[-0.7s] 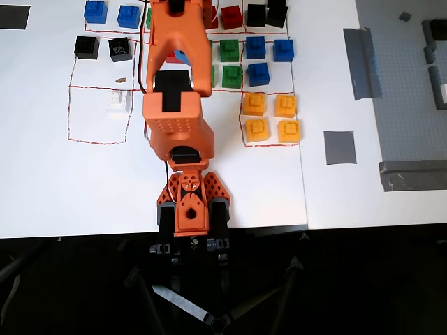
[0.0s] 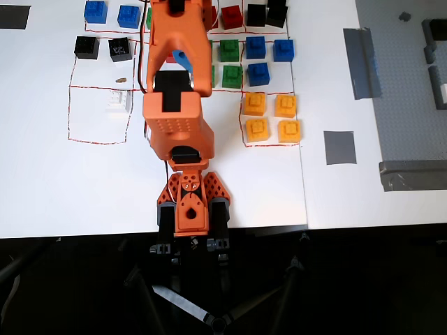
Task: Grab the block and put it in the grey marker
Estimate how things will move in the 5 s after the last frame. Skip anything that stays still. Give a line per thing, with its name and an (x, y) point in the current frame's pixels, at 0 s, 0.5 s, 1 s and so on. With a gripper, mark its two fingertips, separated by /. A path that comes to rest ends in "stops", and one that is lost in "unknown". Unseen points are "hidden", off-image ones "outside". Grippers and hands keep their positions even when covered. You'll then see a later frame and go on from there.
orange robot gripper: (165, 43)/(198, 43) (158, 46)/(191, 44) (152, 49)/(184, 44) (145, 52)/(177, 45) (151, 53)/(179, 47) (157, 55)/(180, 50) (164, 54)/(184, 51) (176, 47)/(195, 46) (187, 40)/(207, 41) (232, 58)/(248, 64) (299, 91)/(310, 105)

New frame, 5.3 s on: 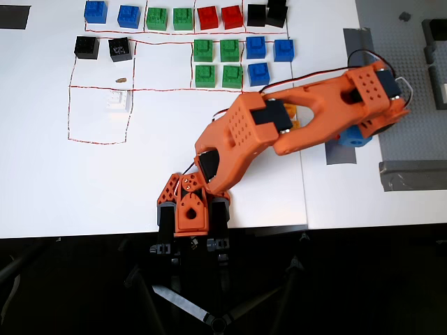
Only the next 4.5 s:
orange robot gripper: (339, 112)/(346, 130) (339, 119)/(346, 140) (339, 127)/(345, 150) (339, 130)/(345, 155) (336, 117)/(345, 143) (333, 104)/(345, 130) (304, 78)/(322, 100) (242, 46)/(268, 58) (192, 41)/(222, 45) (166, 43)/(198, 43)

